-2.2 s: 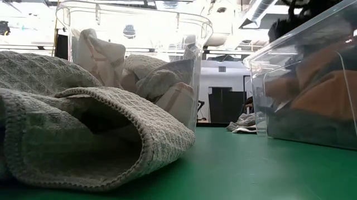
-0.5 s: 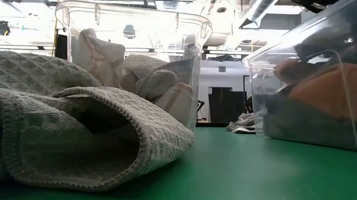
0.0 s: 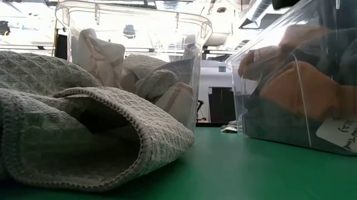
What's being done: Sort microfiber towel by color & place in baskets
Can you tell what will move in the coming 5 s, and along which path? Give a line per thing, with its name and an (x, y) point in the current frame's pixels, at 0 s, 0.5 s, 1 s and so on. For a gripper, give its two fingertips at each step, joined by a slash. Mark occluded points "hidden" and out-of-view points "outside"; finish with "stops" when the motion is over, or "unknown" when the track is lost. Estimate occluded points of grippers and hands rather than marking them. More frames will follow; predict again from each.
clear bin with handwritten label: (302, 83) (299, 77) (297, 73) (298, 76) (298, 78) stops
right gripper: (329, 61)/(343, 58) (323, 58)/(338, 55) (315, 55)/(332, 52) (301, 51)/(318, 48) (290, 46)/(306, 43) (287, 41)/(304, 38) (284, 36)/(301, 33) (288, 63)/(305, 62) (293, 55)/(310, 53) (291, 52)/(307, 49) (286, 68)/(302, 67)

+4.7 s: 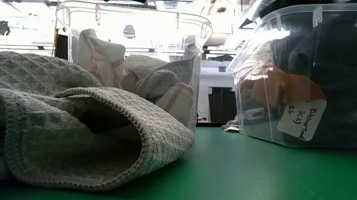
clear bin with handwritten label: (301, 78) (298, 80) (301, 71) (299, 78) stops
dark gray checked towel: (243, 123) (243, 123) (243, 123) (243, 123) (243, 123) (243, 123) (243, 123) (243, 123) (243, 123) (243, 123) (240, 109)
right gripper: (287, 58)/(304, 56) (284, 75)/(301, 75) (296, 64)/(312, 64) (296, 66)/(310, 66) (279, 49)/(294, 48) (257, 31)/(266, 26) (257, 60)/(269, 59) (252, 92)/(268, 92) (249, 114)/(264, 114) (251, 117)/(259, 117) (247, 84)/(253, 84)

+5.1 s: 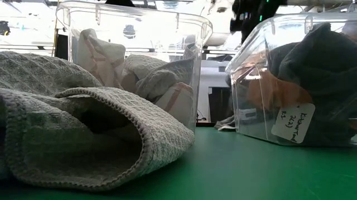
dark gray checked towel: (239, 106) (219, 53) (229, 33) (242, 31) (250, 34) (247, 38) (244, 38) (243, 40) (243, 40) (253, 50) (261, 58)
right gripper: (245, 75)/(252, 75) outside outside outside outside (290, 36)/(301, 36) (290, 53)/(302, 53) (290, 39)/(304, 39) (284, 39)/(298, 39) (284, 58)/(298, 58) (283, 71)/(297, 71)

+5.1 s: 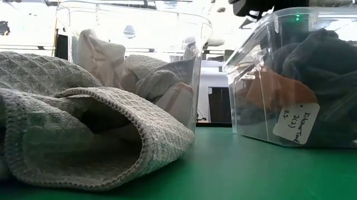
left gripper: outside outside outside outside outside outside outside outside outside (63, 15)/(46, 28) (68, 37)/(53, 50)
right gripper: (282, 72)/(296, 72) (282, 57)/(296, 57) (280, 56)/(293, 56) (277, 72)/(288, 72) (269, 57)/(281, 57) (259, 35)/(271, 36) (253, 26)/(263, 28) (247, 16)/(254, 22) (242, 8)/(248, 15) (242, 5)/(247, 12) (246, 3)/(249, 7)

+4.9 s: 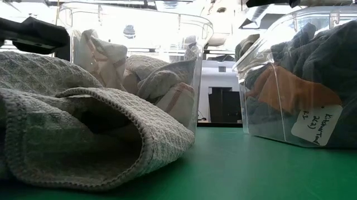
light gray waffle towel: (81, 125) (75, 108) (128, 14) (98, 19) (119, 14) (121, 17) (134, 23) (157, 22) (172, 34) (163, 34) (160, 34)

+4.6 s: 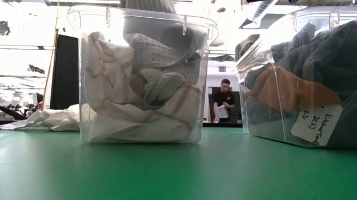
light gray waffle towel: (161, 34) (159, 34) (158, 36) (157, 40) (156, 42) (157, 43) (158, 44) (159, 44) (162, 72) stops
left gripper: outside outside outside outside (107, 26)/(122, 24) (107, 28)/(123, 26) (122, 24)/(135, 23) (133, 27)/(145, 27) (129, 81)/(142, 81) (131, 83)/(144, 83) (133, 85)/(145, 85)

